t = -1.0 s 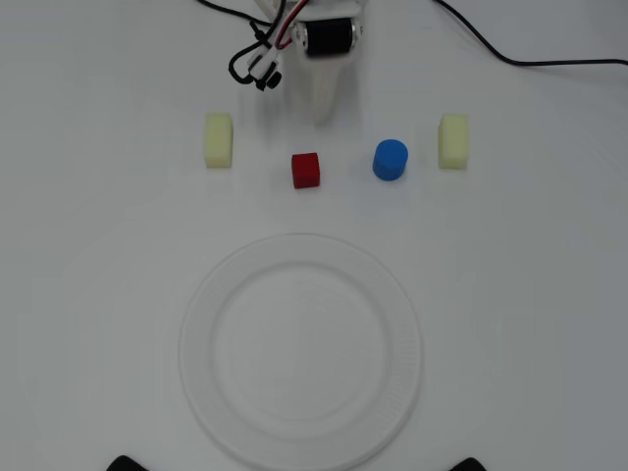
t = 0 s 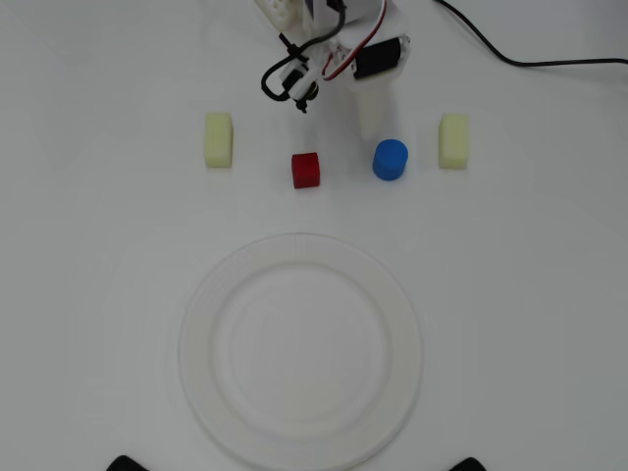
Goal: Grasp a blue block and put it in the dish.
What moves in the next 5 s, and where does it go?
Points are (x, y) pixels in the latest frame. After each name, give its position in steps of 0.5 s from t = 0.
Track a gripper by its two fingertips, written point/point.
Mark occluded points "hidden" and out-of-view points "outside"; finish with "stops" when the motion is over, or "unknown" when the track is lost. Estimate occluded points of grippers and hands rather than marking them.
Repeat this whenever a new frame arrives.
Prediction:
blue cylindrical block: (391, 160) (391, 160) (391, 160) (360, 166) (333, 168) (324, 168) (324, 168) (322, 170) (315, 174) (286, 256) (284, 298)
red cube: (305, 170) (305, 170) (305, 170) (305, 170) (294, 174) (287, 177) (287, 177) (287, 177) (283, 177) hidden hidden
gripper: (353, 106)/(364, 130) (380, 128)/(400, 161) (382, 139)/(401, 172) (389, 144)/(404, 169) (389, 145)/(397, 157) (333, 146)/(351, 191) (329, 154)/(344, 193) (319, 157)/(333, 193) (320, 159)/(324, 170) (299, 243)/(301, 253) (295, 282)/(296, 298)

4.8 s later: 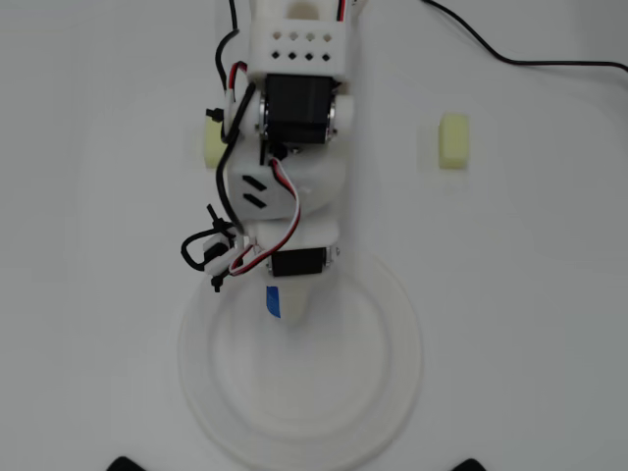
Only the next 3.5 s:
gripper: (292, 286)/(293, 298) (298, 270)/(300, 311) (299, 199)/(302, 260) (303, 87)/(310, 127) (298, 98)/(301, 131) (300, 102)/(301, 108) (301, 100)/(301, 100) (302, 100)/(302, 100)

